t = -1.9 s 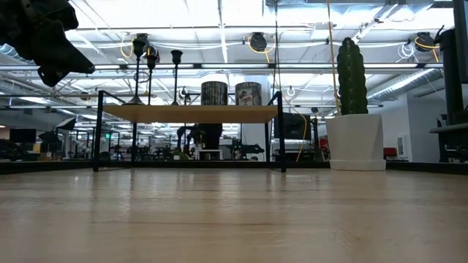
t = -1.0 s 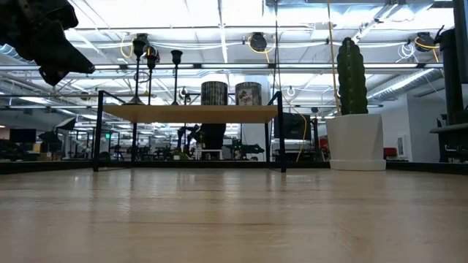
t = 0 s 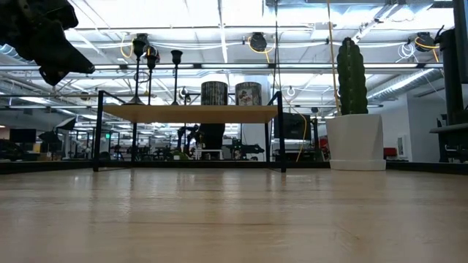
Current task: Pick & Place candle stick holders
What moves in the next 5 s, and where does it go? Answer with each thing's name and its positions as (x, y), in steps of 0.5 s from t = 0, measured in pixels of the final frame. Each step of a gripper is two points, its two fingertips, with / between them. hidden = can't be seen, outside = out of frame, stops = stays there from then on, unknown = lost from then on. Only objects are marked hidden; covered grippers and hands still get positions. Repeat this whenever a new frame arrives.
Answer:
grey and orange cylindrical candle holder: hidden hidden hidden (335, 33) (283, 32) (263, 32) (247, 42) (244, 61) (245, 70) (245, 74) (242, 79)
robot's left gripper: (94, 72)/(93, 70) (94, 72)/(93, 70) (95, 71)/(94, 69) (85, 57)/(83, 55) (74, 42)/(71, 40) (71, 44)/(68, 42) (70, 39)/(67, 37) (69, 43)/(66, 41) (72, 42)/(69, 40) stops
robot's right gripper: outside outside outside (350, 52)/(350, 52) (298, 46)/(298, 46) (282, 41)/(282, 41) (261, 49)/(261, 49) (258, 59)/(258, 59) (259, 72)/(259, 72) (260, 77)/(260, 77) (255, 78)/(255, 78)

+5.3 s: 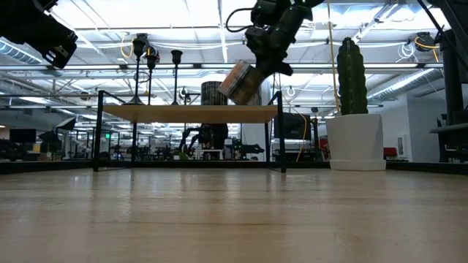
grey and orange cylindrical candle holder: (241, 83) (243, 84) (244, 85) (243, 86) (241, 86) (239, 86) (237, 87) (232, 87) stops
robot's left gripper: (75, 40)/(72, 37) (75, 40)/(72, 37) (75, 40)/(72, 37) (75, 40)/(72, 38) (75, 40)/(72, 38) (74, 41)/(71, 39) (74, 41)/(72, 39) (73, 40)/(71, 38) (73, 40)/(70, 38) (66, 36)/(63, 33) (57, 31)/(53, 28)
robot's right gripper: (256, 85)/(256, 85) (252, 84)/(252, 84) (250, 82)/(251, 83) (247, 80)/(248, 82) (243, 78)/(243, 78) (253, 70)/(253, 70) (259, 85)/(259, 85) (249, 83)/(249, 83) (257, 79)/(257, 79) (264, 36)/(264, 36) (274, 46)/(274, 46)

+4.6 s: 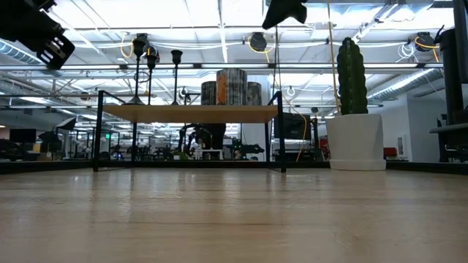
robot's left gripper: (61, 34)/(57, 31) (56, 31)/(53, 28) (55, 13)/(51, 10) (63, 2)/outside (76, 18)/(73, 15) (84, 49)/(82, 47) stops
robot's right gripper: (265, 32)/(265, 32) (283, 47)/(283, 47) (322, 41)/(322, 41) (335, 64)/(335, 64) (342, 77)/(342, 77) (347, 92)/(347, 92) (349, 110)/(349, 110) (348, 111)/(348, 111) (348, 111)/(348, 111) (351, 96)/(351, 96) (360, 104)/(360, 104)

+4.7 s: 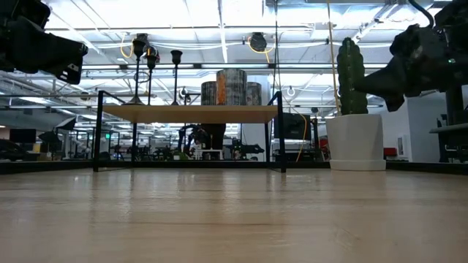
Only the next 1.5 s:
robot's right gripper: (355, 107)/(355, 107) (358, 95)/(358, 95) (357, 90)/(357, 90) (356, 89)/(356, 89)

